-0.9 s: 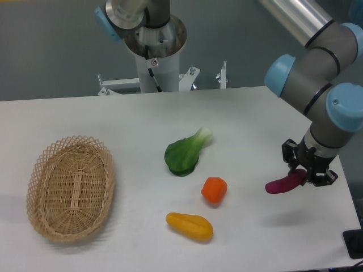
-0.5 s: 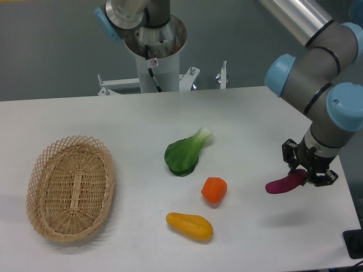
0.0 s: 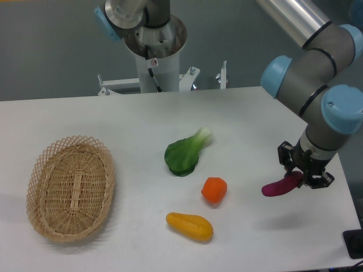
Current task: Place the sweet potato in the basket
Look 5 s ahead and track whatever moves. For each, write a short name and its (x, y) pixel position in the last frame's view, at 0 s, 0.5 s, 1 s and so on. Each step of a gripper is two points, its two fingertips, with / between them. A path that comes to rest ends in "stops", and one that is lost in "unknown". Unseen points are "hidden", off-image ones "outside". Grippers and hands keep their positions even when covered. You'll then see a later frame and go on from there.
purple sweet potato: (282, 185) (257, 198) (192, 213) (124, 213) (92, 196) (72, 175) (77, 175) stops
gripper: (297, 182)/(292, 178) (270, 195)/(266, 191) (208, 208)/(204, 205) (140, 211)/(137, 208) (97, 191)/(95, 187) (88, 175)/(85, 169) (92, 185)/(79, 160) (128, 194)/(110, 170) (201, 206)/(177, 183) (256, 199)/(228, 177) (294, 187)/(265, 165)

